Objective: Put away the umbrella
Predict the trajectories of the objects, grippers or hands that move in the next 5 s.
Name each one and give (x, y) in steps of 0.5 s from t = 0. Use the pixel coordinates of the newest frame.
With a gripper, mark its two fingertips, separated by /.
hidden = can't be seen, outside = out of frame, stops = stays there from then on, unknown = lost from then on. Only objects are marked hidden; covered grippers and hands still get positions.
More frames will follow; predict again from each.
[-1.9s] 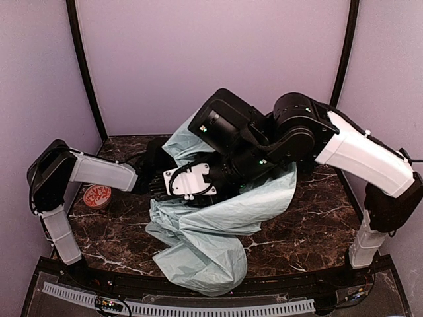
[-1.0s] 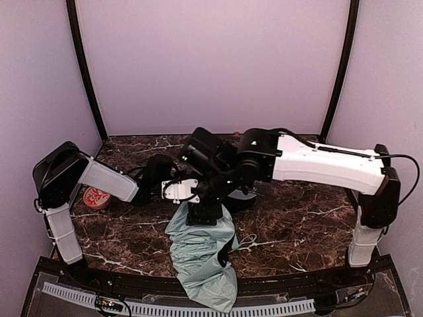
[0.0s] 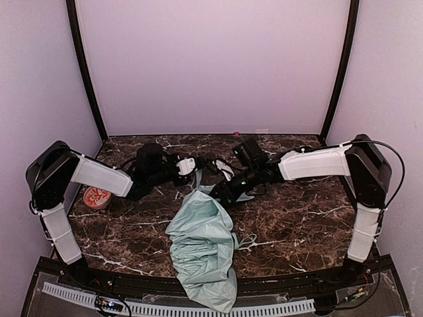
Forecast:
mint green folding umbrella: (206, 242) (206, 239) (206, 235) (206, 235) (206, 235) (205, 235) (203, 233) (192, 223) stops
robot's left gripper: (200, 163)/(200, 163) (198, 148)/(198, 148) (200, 149)/(200, 149) (199, 155)/(199, 155) (194, 161)/(194, 161) (192, 160)/(192, 160) (191, 160)/(191, 160) (189, 163)/(189, 163) (182, 161)/(186, 169) (135, 112)/(155, 121) (124, 131)/(144, 140)
robot's right gripper: (205, 203)/(212, 197) (213, 222)/(218, 218) (213, 192)/(218, 185) (217, 162)/(224, 157) (226, 184)/(234, 176) (230, 243)/(233, 221) (219, 253)/(215, 233) (209, 246)/(209, 246) (207, 234)/(207, 228) (199, 234)/(204, 221) (183, 234)/(191, 205)

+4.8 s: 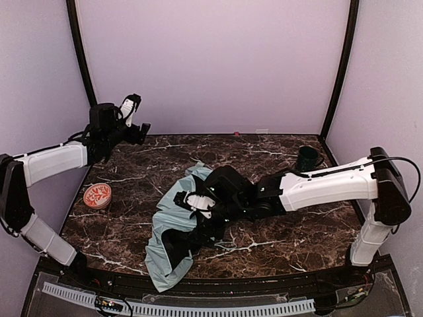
mint green folding umbrella: (192, 223) (194, 223) (196, 223) (196, 221) (201, 222) (200, 226) (202, 230) (204, 234) (204, 234) (208, 225) (208, 220)
robot's left gripper: (128, 116)/(149, 126) (147, 152)/(159, 170) (172, 228)/(164, 255) (170, 234)/(163, 257) (183, 232)/(183, 232) (191, 196)/(191, 196) (182, 218)/(182, 218) (189, 221)/(189, 221) (190, 221)/(190, 221) (185, 190)/(193, 207) (179, 192)/(179, 219)
robot's right gripper: (188, 241)/(197, 215) (189, 226)/(194, 207) (196, 226)/(200, 215) (195, 186)/(202, 178) (196, 204)/(205, 201) (184, 230)/(190, 227) (205, 214)/(212, 214) (210, 200)/(217, 189) (187, 245)/(191, 226) (197, 221)/(197, 221) (194, 212)/(194, 212)

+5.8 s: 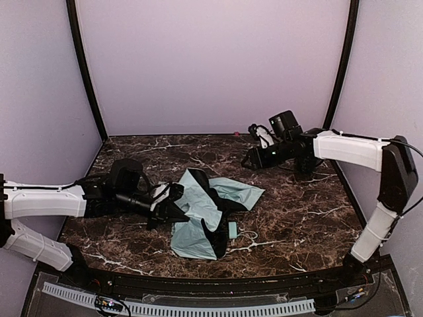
mint green folding umbrella: (208, 213) (206, 216) (204, 221) (196, 223) (192, 224) (194, 227) (194, 227) (192, 229) (195, 228) stops
robot's left gripper: (188, 218)/(188, 218) (185, 178)/(181, 213) (198, 204)/(198, 215) (206, 226)/(206, 226) (209, 203)/(197, 234) (175, 179)/(183, 193) (175, 194)/(185, 210) (193, 203)/(193, 203) (199, 187)/(199, 187) (197, 199)/(197, 199) (196, 200)/(196, 200)
robot's right gripper: (241, 166)/(252, 164) (243, 198)/(252, 196) (233, 187)/(233, 187) (199, 182)/(199, 182) (219, 175)/(220, 175) (230, 172)/(234, 172) (222, 190)/(228, 190) (201, 201)/(206, 200) (205, 195)/(210, 194) (205, 203)/(210, 192) (179, 250)/(179, 226)

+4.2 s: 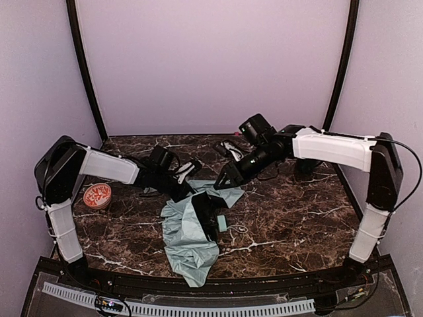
mint green folding umbrella: (196, 228) (196, 228) (196, 228) (196, 225) (201, 217) (204, 219) (204, 219) (205, 218) (207, 214) (211, 210) (211, 210)
robot's left gripper: (197, 196)/(197, 196) (196, 200)/(196, 200) (196, 200)/(196, 200) (196, 202)/(196, 202) (198, 210)/(199, 210) (189, 196)/(195, 202) (173, 164)/(177, 180) (185, 217)/(172, 247) (195, 212)/(195, 213) (199, 198)/(199, 199) (197, 207)/(197, 207)
robot's right gripper: (215, 188)/(221, 187) (183, 235)/(186, 212) (188, 244)/(188, 236) (182, 219)/(182, 219) (200, 175)/(200, 175) (210, 199)/(210, 199) (210, 199)/(210, 199) (211, 199)/(211, 199) (201, 204)/(201, 204) (196, 211)/(197, 211) (213, 196)/(218, 199)

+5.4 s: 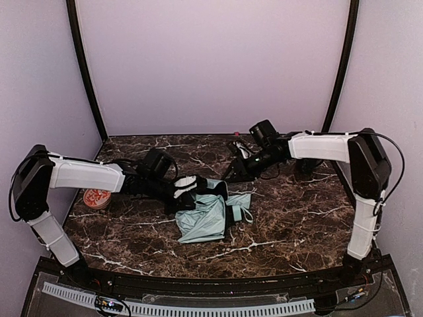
mint green folding umbrella: (210, 211) (213, 210) (215, 208) (216, 202) (217, 199) (216, 200) (209, 208) (208, 218) stops
robot's left gripper: (196, 206)/(196, 207) (202, 201)/(202, 201) (202, 190)/(203, 202) (182, 156)/(186, 179) (195, 205)/(193, 232) (200, 221)/(200, 221) (201, 211)/(201, 211) (196, 211)/(196, 211) (196, 215)/(196, 215) (196, 215)/(196, 215) (197, 211)/(197, 211)
robot's right gripper: (223, 180)/(229, 181) (218, 194)/(225, 193) (212, 201)/(212, 201) (213, 195)/(213, 195) (213, 193)/(213, 193) (212, 183)/(219, 186) (208, 207)/(213, 207) (210, 220)/(213, 220) (226, 186)/(232, 186) (205, 203)/(211, 202) (217, 209)/(217, 209)

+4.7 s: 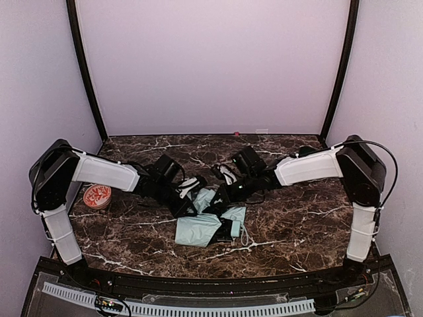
mint green folding umbrella: (208, 219) (208, 220) (208, 220) (212, 220) (219, 219) (223, 220) (223, 220) (218, 219) (216, 220) (214, 221) (212, 218)
robot's left gripper: (196, 214)/(197, 215) (195, 208)/(198, 214) (197, 188)/(194, 215) (198, 219)/(191, 245) (208, 224)/(205, 245) (210, 231)/(210, 240) (210, 230)/(210, 237) (207, 231)/(207, 235) (204, 234)/(204, 237) (202, 234)/(203, 237) (202, 231)/(202, 236)
robot's right gripper: (212, 204)/(213, 204) (216, 209)/(216, 209) (215, 208)/(215, 208) (214, 207)/(214, 207) (217, 182)/(222, 183) (243, 148)/(248, 147) (243, 143)/(252, 132) (206, 226)/(210, 184) (223, 247)/(218, 218) (217, 242)/(212, 218) (214, 233)/(213, 225)

